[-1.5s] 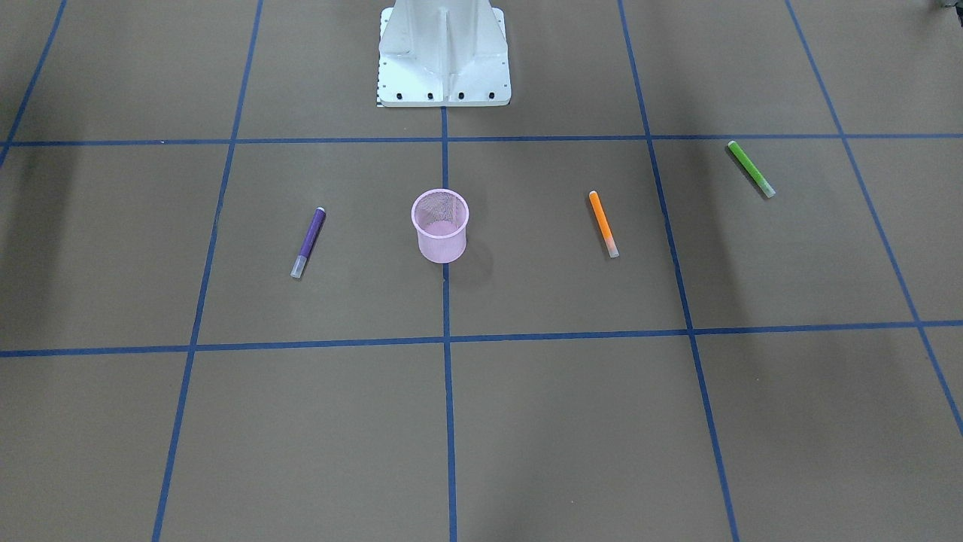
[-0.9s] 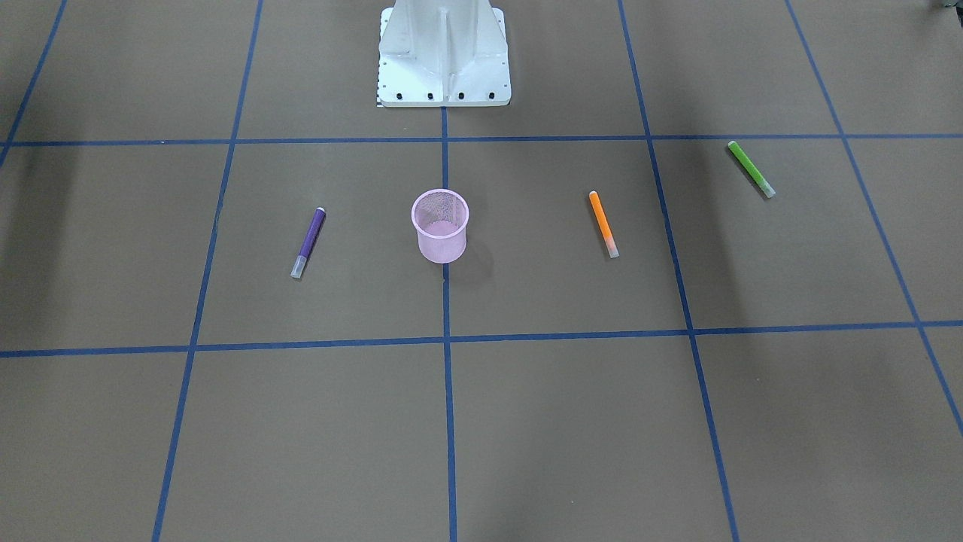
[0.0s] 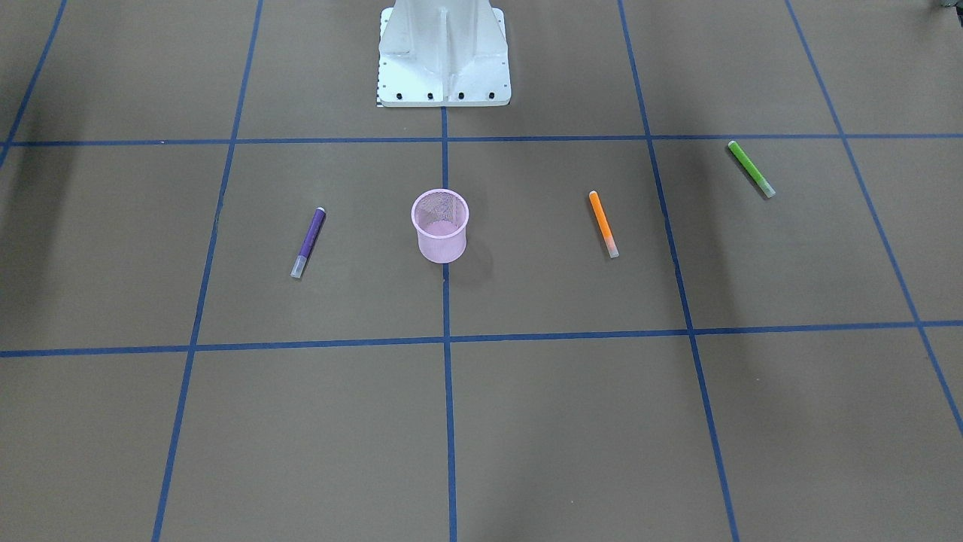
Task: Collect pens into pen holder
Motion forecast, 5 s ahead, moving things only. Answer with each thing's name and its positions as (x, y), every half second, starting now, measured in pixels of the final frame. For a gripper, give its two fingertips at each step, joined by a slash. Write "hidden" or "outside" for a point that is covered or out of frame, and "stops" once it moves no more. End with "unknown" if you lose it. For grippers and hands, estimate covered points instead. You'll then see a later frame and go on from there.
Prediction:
yellow pen: hidden hidden hidden hidden hidden hidden hidden hidden hidden (94, 286) (243, 255)
robot's right gripper: outside outside outside outside outside outside outside outside outside (102, 295)/(92, 304) (319, 265)/(310, 274)

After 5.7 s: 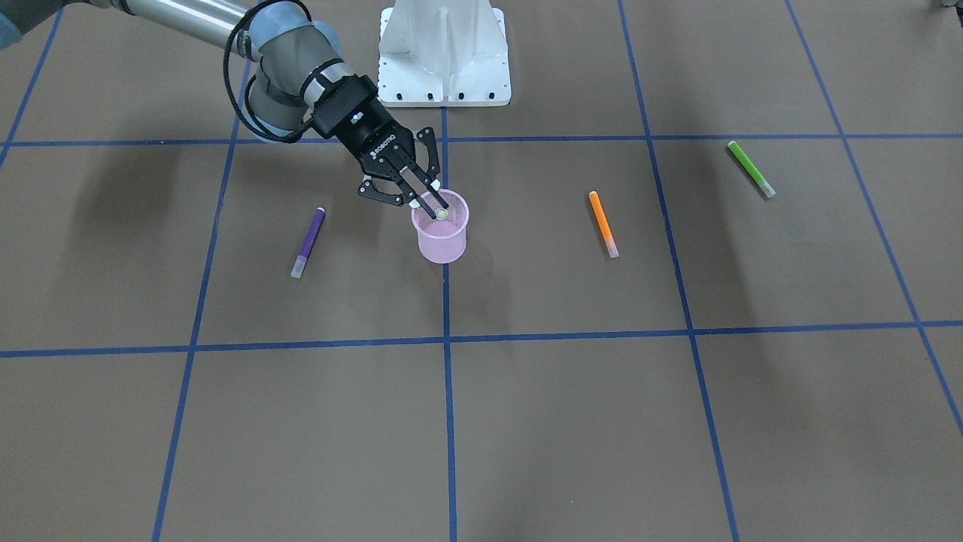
robot's left gripper: outside outside outside outside outside/(909, 237) (820, 262)/(771, 249) (711, 262)/(664, 256) (658, 235)/(608, 238) (627, 220)/(581, 224) (615, 225)/(589, 227) (611, 227)/(595, 228)
robot's right gripper: (446, 211)/(438, 218) (454, 203)/(446, 209) (455, 204)/(425, 222) (462, 198)/(408, 228) (403, 258)/(342, 281) (284, 298)/(217, 312) (133, 315)/(58, 332) (46, 303)/outside (30, 300)/outside stops

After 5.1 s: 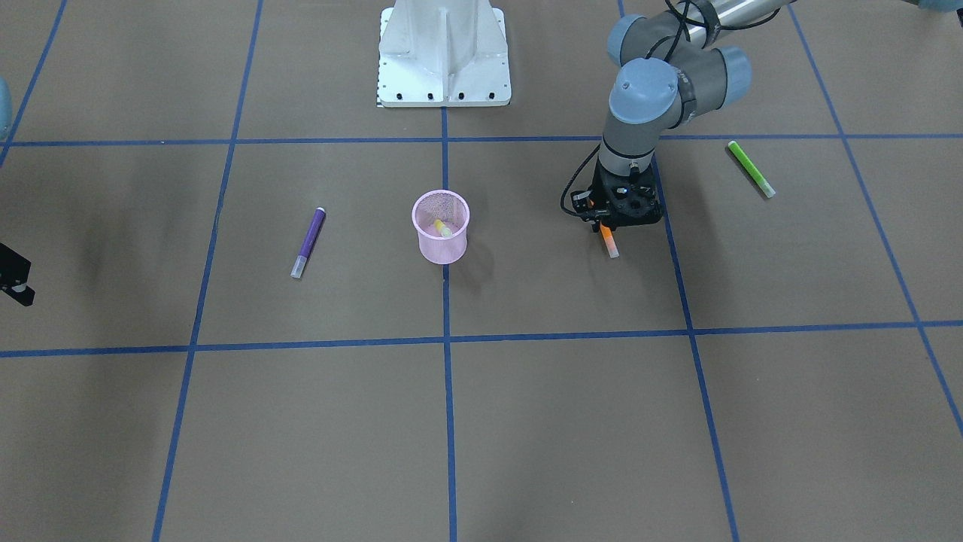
orange pen: (603, 224) (604, 225) (602, 226) (574, 227) (540, 225) (484, 213) (445, 208) (440, 215) (441, 220) stops
robot's left gripper: (612, 227)/(595, 228) (610, 228)/(600, 229) (610, 228)/(600, 229) (603, 226)/(593, 225) (539, 233)/(529, 229) (473, 224)/(464, 216) (443, 210)/(435, 202) (439, 221)/(431, 213) (449, 226)/(420, 197) (457, 222)/(416, 179) (501, 246)/(453, 210)

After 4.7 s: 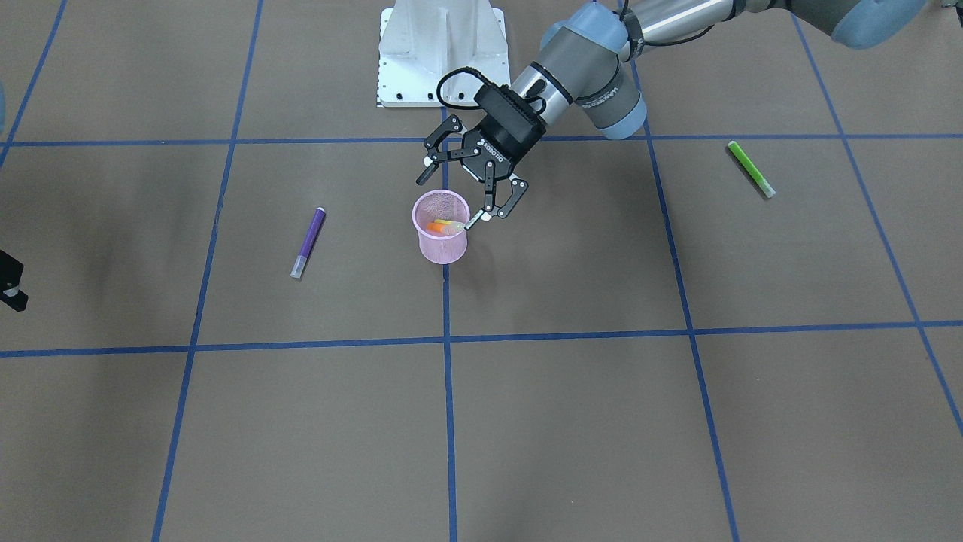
purple pen: (308, 242) (308, 242) (308, 242) (308, 242) (308, 242) (308, 242) (308, 243) (308, 245) (306, 247) (330, 240) (370, 227)
robot's left gripper: (466, 227)/(423, 186) (545, 255)/(494, 221) (661, 233)/(601, 207) (684, 221)/(621, 197) (683, 220)/(619, 196) (689, 225)/(625, 203) (691, 227)/(626, 204) (691, 227)/(626, 205) (690, 227)/(626, 205) (690, 228)/(626, 206) (683, 230)/(620, 208)
robot's right gripper: (23, 307)/outside (66, 297)/outside (200, 265)/(137, 268) (290, 248)/(236, 244) (310, 245)/(267, 240) (314, 249)/(281, 244) (319, 256)/(293, 253) (311, 257)/(300, 255) (307, 259)/(298, 257) (308, 272)/(297, 271) (359, 253)/(347, 253)

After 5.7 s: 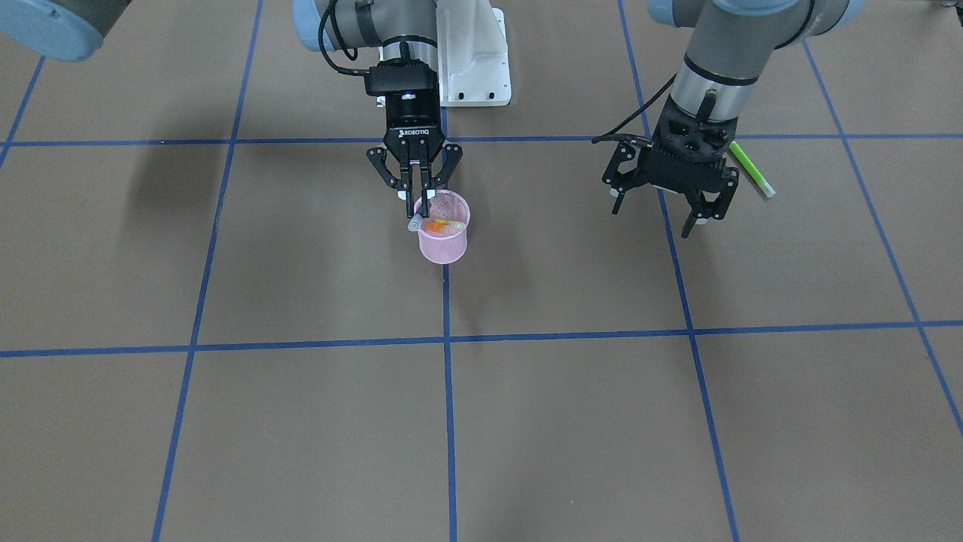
purple pen: (423, 209) (427, 216) (432, 223) (436, 230) stops
robot's left gripper: (681, 233)/(619, 211) (683, 233)/(620, 212) (683, 233)/(621, 212) (704, 226)/(644, 221) (750, 200)/(695, 208) (784, 177)/(737, 188) (796, 166)/(755, 176) (781, 171)/(745, 180) (766, 174)/(745, 179) stops
robot's right gripper: (423, 220)/(411, 220) (434, 220)/(422, 221) (461, 203)/(402, 208) (416, 250)/(353, 253) (265, 289)/(193, 297) (137, 299)/(55, 318) (79, 294)/outside stops

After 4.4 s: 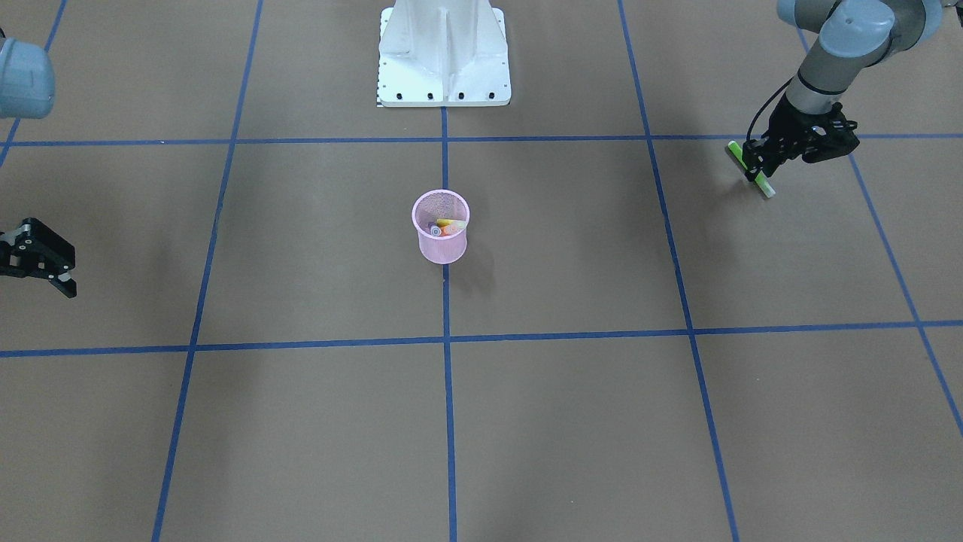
green pen: (751, 169) (751, 169) (743, 174) (721, 190) (678, 206) (585, 210) (502, 209) (441, 211) (441, 223) stops
robot's left gripper: (764, 176)/(748, 179) (763, 177)/(750, 180) (760, 178)/(750, 180) (750, 178)/(742, 179) (681, 218)/(672, 215) (566, 207)/(556, 200) (457, 208)/(448, 201) (442, 219)/(433, 211) (446, 222)/(426, 206) (461, 221)/(415, 183) (505, 243)/(459, 207)
robot's right gripper: (72, 294)/outside (72, 294)/outside (72, 294)/outside (72, 294)/outside (71, 294)/outside (69, 295)/outside (67, 296)/outside (64, 297)/outside (62, 298)/outside (52, 301)/outside (1, 309)/outside

